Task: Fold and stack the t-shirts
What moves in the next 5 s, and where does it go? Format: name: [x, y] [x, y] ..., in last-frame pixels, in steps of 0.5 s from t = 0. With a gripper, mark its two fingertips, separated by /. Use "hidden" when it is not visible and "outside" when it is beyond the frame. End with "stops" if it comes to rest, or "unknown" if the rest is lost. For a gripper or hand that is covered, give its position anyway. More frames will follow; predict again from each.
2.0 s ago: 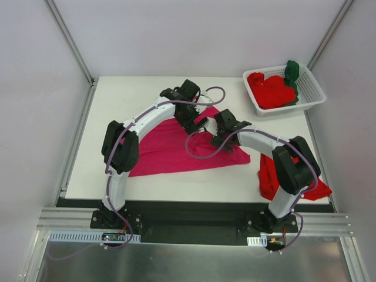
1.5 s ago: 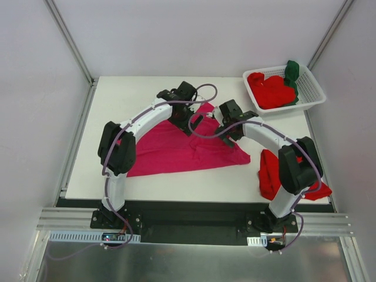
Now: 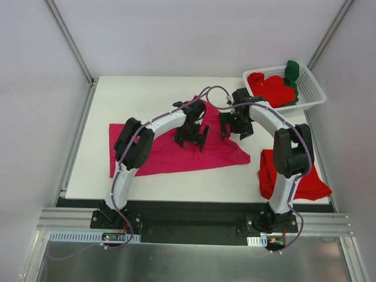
robot's left gripper: [183, 147]/[202, 150] [183, 143]/[201, 147] [177, 136]/[194, 141] [174, 140]/[192, 145] [173, 141]/[191, 147] [179, 134]/[197, 140] [181, 139]/[198, 145] [180, 140]/[198, 147] [179, 140]/[197, 147] [174, 138]/[191, 147] [167, 140]/[179, 158]
robot's right gripper: [222, 139]/[240, 139] [220, 140]/[237, 139] [216, 145]/[233, 142] [216, 143]/[233, 139] [217, 140]/[233, 135] [218, 140]/[234, 135] [217, 139]/[234, 134] [221, 138]/[237, 132] [221, 137]/[237, 130] stops

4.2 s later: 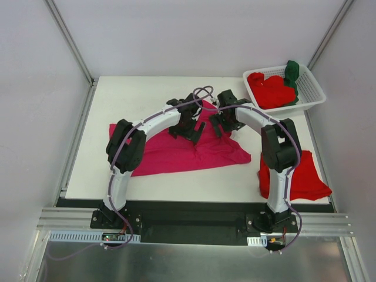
robot's left gripper: [177, 138]/[195, 145] [166, 145]/[182, 158] [176, 141]/[182, 162] [203, 152]/[200, 173] [207, 162]/[202, 181] [208, 165]/[203, 183] [210, 167]/[204, 184] [212, 166]/[206, 183] [209, 169]/[204, 187] [207, 170]/[203, 188] [210, 162]/[206, 181]
robot's right gripper: [220, 137]/[236, 129] [220, 136]/[236, 128] [223, 135]/[239, 127] [221, 136]/[237, 128] [219, 136]/[235, 129] [218, 136]/[234, 129] [216, 135]/[232, 128] [216, 136]/[232, 129] [218, 130]/[233, 122] [220, 127]/[236, 119] [220, 126]/[236, 118]

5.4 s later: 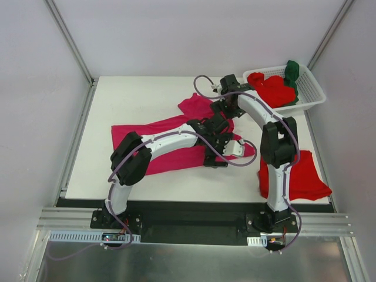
robot's left gripper: [221, 148]/[217, 168] [220, 154]/[215, 172] [220, 158]/[215, 176] [219, 160]/[214, 177] [219, 159]/[214, 177] [180, 107]/[190, 123] [146, 140]/[157, 154] [142, 141]/[154, 154] [143, 137]/[155, 150] [142, 140]/[154, 153] [125, 152]/[138, 166]
robot's right gripper: [222, 125]/[238, 117] [228, 129]/[244, 121] [224, 133]/[239, 125] [226, 131]/[241, 122] [232, 132]/[246, 121] [222, 116]/[237, 107] [226, 150]/[237, 140] [227, 153]/[236, 142] [228, 150]/[237, 135] [232, 154]/[241, 139] [234, 157]/[243, 141]

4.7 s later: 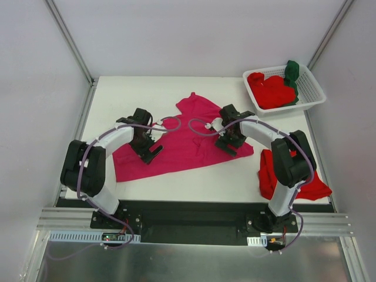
robot's left gripper: [137, 149]/[149, 163] [119, 150]/[131, 165] [111, 140]/[124, 155] [110, 138]/[124, 153] [109, 144]/[122, 159] [109, 141]/[121, 156] [109, 140]/[121, 154] [109, 137]/[120, 151] [104, 127]/[116, 142] [102, 115]/[115, 130] [110, 115]/[124, 130]
robot's right gripper: [233, 155]/[243, 140] [233, 157]/[243, 141] [233, 161]/[243, 145] [230, 160]/[240, 144] [230, 161]/[240, 145] [230, 158]/[240, 143] [229, 156]/[240, 141] [229, 157]/[240, 142] [229, 157]/[240, 142] [228, 158]/[239, 143] [229, 165]/[239, 150]

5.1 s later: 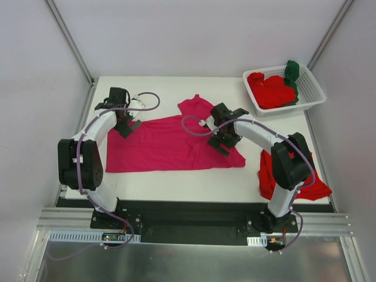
magenta t-shirt: [174, 142] [174, 142] [174, 141] [174, 143] [174, 143] [174, 143] [175, 145] [176, 150] [178, 156] [179, 160] [179, 160]
robot's left gripper: [110, 120]/[124, 134] [125, 141]/[137, 154] [128, 145]/[139, 157] [127, 147]/[138, 161] [122, 145]/[131, 160] [119, 149]/[124, 166] [119, 148]/[124, 165] [124, 149]/[126, 167] [123, 165]/[124, 183] [118, 108]/[131, 125] [121, 117]/[136, 127]
robot's right gripper: [226, 156]/[238, 141] [210, 156]/[220, 143] [215, 155]/[224, 144] [226, 168]/[234, 156] [220, 159]/[225, 144] [219, 155]/[219, 138] [221, 157]/[219, 139] [233, 178]/[232, 160] [234, 181]/[235, 164] [224, 139]/[231, 121] [215, 125]/[224, 111]

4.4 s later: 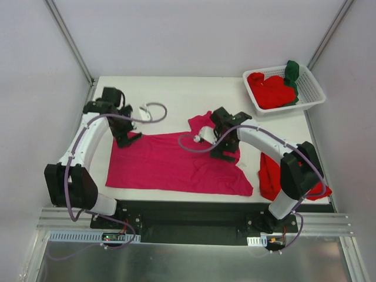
robot's left gripper: [122, 126]/[129, 145] [120, 118]/[135, 127] [123, 118]/[137, 129] [129, 121]/[141, 133] [131, 120]/[143, 133] [132, 120]/[144, 133] [134, 120]/[146, 134] stops
robot's right gripper: [229, 161]/[233, 143] [215, 120]/[225, 105] [212, 118]/[221, 104] [209, 119]/[219, 106] [208, 118]/[219, 105] [208, 109]/[220, 96] [209, 115]/[220, 103] [206, 120]/[217, 108] [210, 119]/[220, 107] [213, 113]/[218, 106] [213, 114]/[215, 111]

